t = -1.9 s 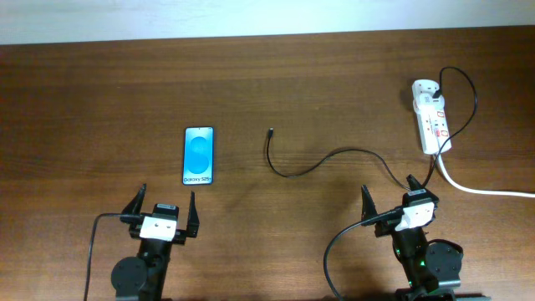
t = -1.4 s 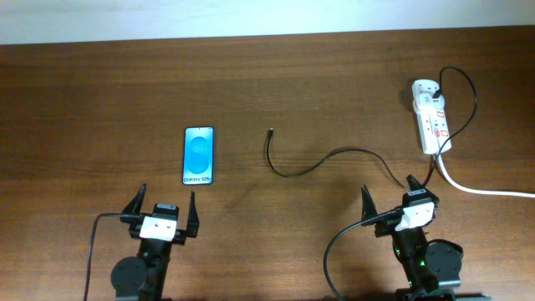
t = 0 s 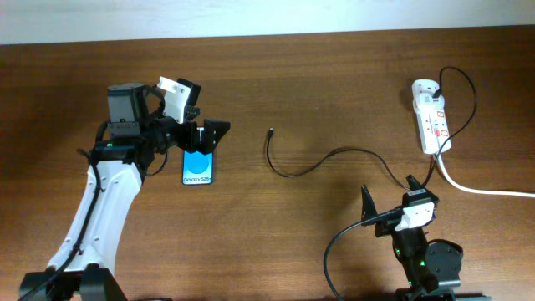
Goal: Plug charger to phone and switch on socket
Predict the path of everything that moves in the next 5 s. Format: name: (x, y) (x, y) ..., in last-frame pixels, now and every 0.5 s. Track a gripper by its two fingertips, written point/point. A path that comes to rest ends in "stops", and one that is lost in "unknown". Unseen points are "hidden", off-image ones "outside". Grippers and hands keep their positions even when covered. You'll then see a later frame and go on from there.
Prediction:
blue-screen smartphone: (198, 156) (198, 156) (198, 156) (198, 155) (198, 155) (198, 155) (198, 154) (201, 150) (208, 137) stops
robot's left gripper: (198, 112)/(227, 126) (177, 101)/(217, 107) (182, 153)/(219, 156) (183, 146)/(219, 148) (182, 150)/(217, 154) (181, 153)/(213, 151) (185, 150)/(217, 149) (187, 145)/(215, 145) (197, 129)/(224, 128) (199, 134)/(226, 133) (195, 137)/(226, 139)

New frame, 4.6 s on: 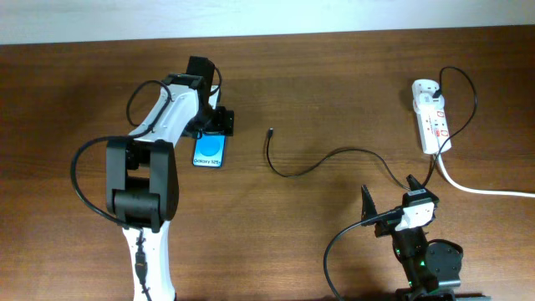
blue-screen smartphone: (211, 139) (210, 140) (220, 132) (230, 123) (241, 113) (252, 103) (241, 116) (253, 123) (282, 137) (288, 138) (288, 138)
robot's left gripper: (197, 134)/(229, 134) (195, 137)/(226, 139) (200, 138)/(227, 139) (209, 108)/(236, 108) (235, 122)/(251, 97) (247, 112)/(254, 81) (232, 128)/(247, 102) (243, 135)/(257, 110) (271, 147)/(289, 123) (278, 148)/(295, 123) (277, 149)/(297, 121)
robot's right gripper: (365, 186)/(408, 176) (365, 186)/(408, 176) (365, 186)/(408, 176) (365, 186)/(408, 176) (365, 186)/(408, 176) (366, 185)/(408, 177) (330, 151)/(358, 138) (278, 136)/(298, 148) (281, 138)/(294, 145) (290, 140)/(290, 140) (290, 139)/(291, 140)

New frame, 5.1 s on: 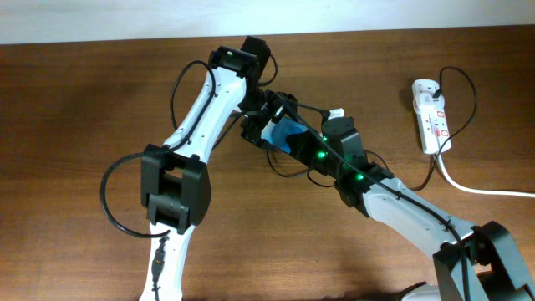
blue-screen smartphone: (288, 138) (318, 119) (332, 72) (307, 54) (270, 43) (209, 43) (181, 42) (190, 43) (204, 44) (229, 50) (235, 52)
black charger cable: (379, 156) (379, 156) (379, 156) (379, 156) (379, 156) (379, 156) (379, 156) (369, 150) (359, 145) (353, 141) (353, 140)
robot's left gripper: (276, 149)/(296, 120) (254, 120)/(278, 90) (285, 74)/(296, 50) (294, 43)/(297, 37) (295, 35)/(295, 34) (213, 38)/(213, 37) (184, 37)/(184, 36) (184, 37)/(184, 36) (204, 38)/(203, 38) (233, 44)/(233, 43) (238, 46)/(238, 46)
robot's right gripper: (290, 139)/(291, 140) (315, 125)/(315, 125) (332, 72)/(332, 72) (291, 51)/(291, 51) (286, 41)/(284, 64) (303, 95)/(335, 107) (269, 131)/(279, 133) (266, 140)/(269, 141) (249, 127)/(249, 127) (243, 107)/(243, 107) (245, 104)/(245, 104)

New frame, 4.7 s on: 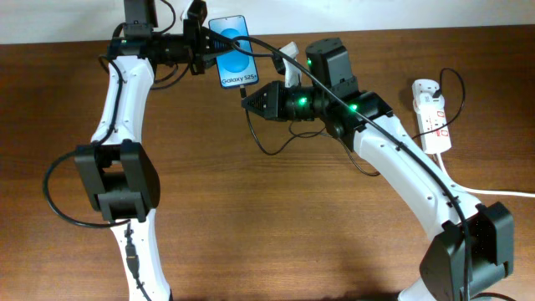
blue-screen smartphone: (233, 52) (237, 53) (237, 53) (237, 53) (238, 53) (238, 63) (235, 90) (232, 116) (229, 132) stops
black charger cable: (353, 140) (353, 140) (353, 140) (353, 140) (353, 140) (352, 142) (351, 149) (349, 155) stops
robot's left gripper: (238, 46)/(238, 46) (242, 47)/(242, 47) (243, 47)/(242, 47) (242, 48)/(242, 47) (242, 49)/(242, 48) (238, 46)/(238, 46) (234, 112)/(235, 112) (236, 128)/(237, 128) (222, 133)/(233, 129) (189, 124)/(204, 121) (143, 40)/(179, 34)
robot's right gripper: (244, 104)/(244, 104) (245, 104)/(245, 105) (246, 104)/(246, 104) (247, 102)/(247, 102) (246, 101)/(247, 101) (254, 90)/(268, 92) (295, 106)/(312, 111) (298, 109)/(316, 114) (300, 111)/(319, 116) (301, 116)/(323, 121) (451, 104)/(484, 123)

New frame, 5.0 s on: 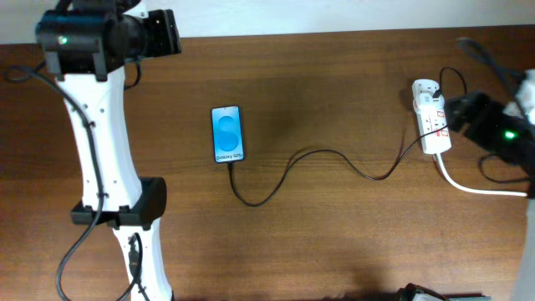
robot's right gripper: (451, 104)/(484, 123) (533, 96)/outside (461, 107)/(488, 124) (441, 110)/(467, 125) (439, 113)/(466, 127) (439, 113)/(464, 130) (439, 111)/(466, 127) (493, 76)/(524, 96) (421, 72)/(481, 68) (380, 112)/(431, 106) (387, 171)/(436, 165)

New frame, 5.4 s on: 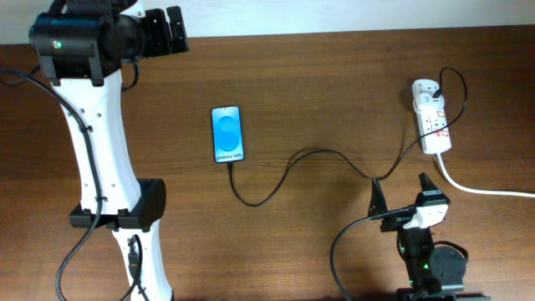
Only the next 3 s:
robot's left gripper: (135, 40)/(184, 31) (135, 40)/(184, 31) (132, 76)/(181, 74) (118, 162)/(168, 160) (125, 183)/(174, 182) (135, 189)/(181, 192) (135, 189)/(181, 192)

